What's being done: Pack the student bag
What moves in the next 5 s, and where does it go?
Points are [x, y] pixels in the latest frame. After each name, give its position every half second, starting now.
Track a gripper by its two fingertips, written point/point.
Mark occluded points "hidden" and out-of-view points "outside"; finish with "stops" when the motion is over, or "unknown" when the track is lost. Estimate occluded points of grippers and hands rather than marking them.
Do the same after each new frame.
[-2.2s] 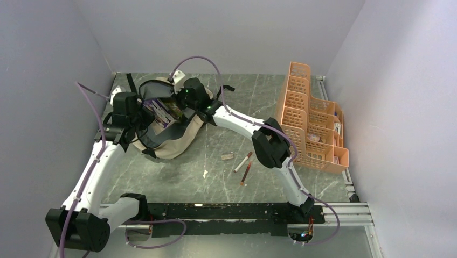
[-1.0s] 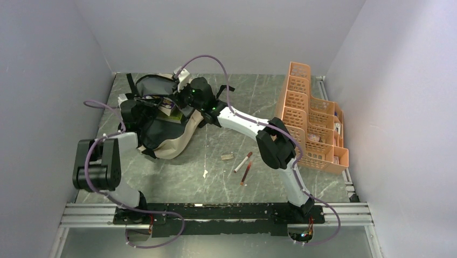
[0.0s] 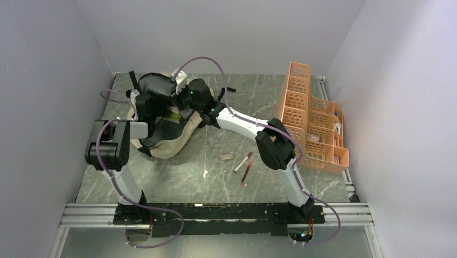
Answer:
robot's left gripper: [170, 104]/[173, 93] [159, 116]/[165, 102] [135, 139]/[148, 125] [120, 141]/[135, 128] [127, 152]/[140, 140] [133, 147]/[141, 138] [136, 140]/[137, 139] [133, 135]/[134, 133] [136, 141]/[143, 134] [140, 137]/[140, 137] [136, 131]/[136, 131]
robot's right gripper: [168, 98]/[168, 98] [168, 100]/[168, 100] [172, 109]/[172, 109] [164, 132]/[166, 123] [174, 108]/[181, 101] [177, 107]/[184, 100] [179, 104]/[187, 98] [177, 99]/[186, 93] [181, 109]/[190, 103] [182, 107]/[192, 101] [182, 103]/[191, 100]

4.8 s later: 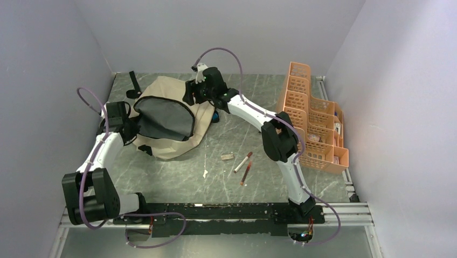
beige backpack: [172, 118] [172, 118] [172, 118] [172, 118] [171, 118] [170, 118] [172, 120] [176, 122] [180, 123] stops
robot's left gripper: [136, 131]/[137, 131] [136, 132]/[136, 132] [137, 132]/[137, 132] [136, 131]/[137, 131] [137, 131]/[137, 131] [136, 133]/[136, 133] [142, 140]/[142, 140] [173, 148]/[173, 148] [156, 148]/[167, 143] [165, 125]/[175, 123] [187, 124]/[196, 123]
robot's right gripper: [183, 100]/[193, 96] [182, 109]/[191, 106] [179, 112]/[188, 109] [177, 115]/[182, 113] [168, 126]/[172, 123] [169, 136]/[174, 131] [193, 118]/[204, 116] [206, 121]/[218, 120] [205, 115]/[217, 113] [212, 124]/[221, 123] [214, 147]/[221, 144]

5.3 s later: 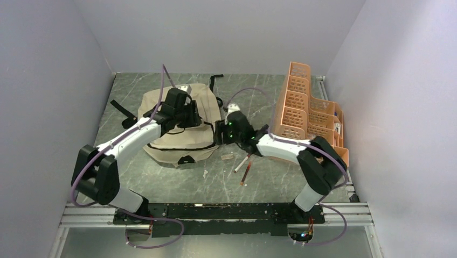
robot's left gripper: [193, 123]/[202, 122] [207, 111]/[215, 113] [209, 120]/[217, 123] [208, 122]/[215, 126] [208, 124]/[214, 127] [206, 122]/[212, 128] [207, 123]/[212, 129] [208, 125]/[209, 127] [209, 122]/[209, 122] [210, 127]/[211, 128] [207, 128]/[210, 131]
robot's right gripper: [214, 137]/[225, 134] [225, 123]/[235, 124] [225, 126]/[234, 127] [225, 128]/[234, 129] [225, 128]/[234, 130] [225, 130]/[233, 131] [225, 132]/[233, 133] [225, 133]/[233, 134] [224, 132]/[233, 133] [222, 127]/[231, 130] [227, 126]/[237, 129]

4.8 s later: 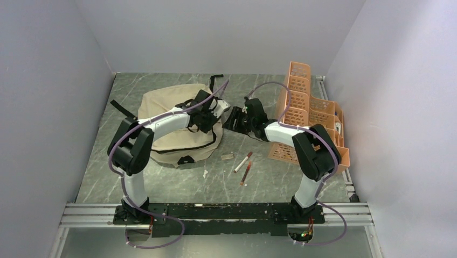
robot's left gripper: [209, 127]/[211, 130] [205, 126]/[208, 130] [207, 123]/[210, 126] [207, 128]/[210, 131] [209, 127]/[209, 128] [209, 123]/[209, 124] [209, 129]/[209, 129] [210, 129]/[210, 129] [209, 131]/[209, 131] [210, 132]/[210, 132] [205, 144]/[205, 144]
robot's right gripper: [223, 126]/[232, 129] [227, 126]/[236, 129] [227, 126]/[236, 129] [227, 127]/[236, 130] [227, 127]/[236, 130] [226, 127]/[235, 130] [219, 120]/[230, 126] [212, 116]/[221, 123] [211, 117]/[212, 117] [209, 112]/[210, 113] [210, 112]/[210, 113]

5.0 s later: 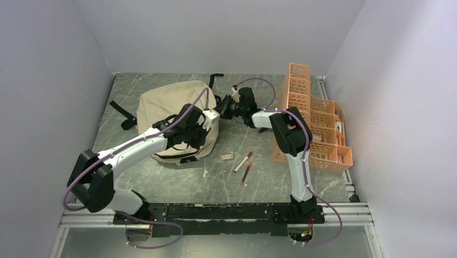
beige backpack: [178, 122] [177, 121] [178, 121] [178, 121] [178, 121] [179, 121] [180, 120] [184, 118] stops
robot's left gripper: [204, 144]/[204, 144] [197, 145]/[197, 145] [197, 143]/[197, 143] [203, 141]/[203, 141] [205, 142]/[205, 142] [205, 144]/[205, 144] [199, 144]/[199, 144] [188, 142]/[188, 142] [167, 134]/[167, 134] [174, 137]/[174, 137] [174, 136]/[174, 136]
robot's right gripper: [210, 112]/[210, 113] [210, 110]/[210, 110] [218, 104]/[225, 109] [206, 122]/[216, 127] [208, 131]/[216, 136] [212, 135]/[213, 135] [218, 132]/[218, 133] [227, 128]/[227, 128] [230, 125]/[230, 125] [225, 118]/[232, 118] [196, 145]/[199, 135]

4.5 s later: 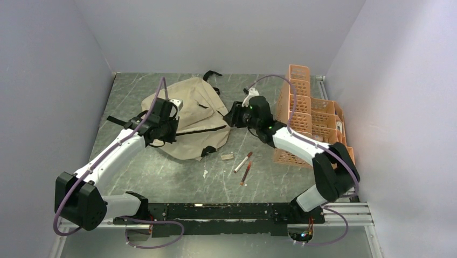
beige backpack: [187, 118] [187, 118] [187, 118] [188, 118] [189, 118] [191, 120] [193, 123] [197, 125] stops
robot's left gripper: [174, 137]/[174, 137] [174, 136]/[174, 136] [173, 137]/[173, 137] [173, 137]/[173, 137] [175, 139]/[175, 139] [173, 138]/[173, 138] [151, 134]/[151, 134] [163, 126]/[167, 126] [173, 147]/[179, 145] [183, 152]/[191, 151] [187, 152]/[196, 153]
robot's right gripper: [224, 118]/[230, 117] [194, 145]/[196, 135] [178, 142]/[178, 131] [180, 138]/[180, 137] [186, 147]/[186, 146] [190, 148]/[190, 147] [198, 152]/[198, 151] [201, 160]/[201, 160] [201, 178]/[200, 176] stops

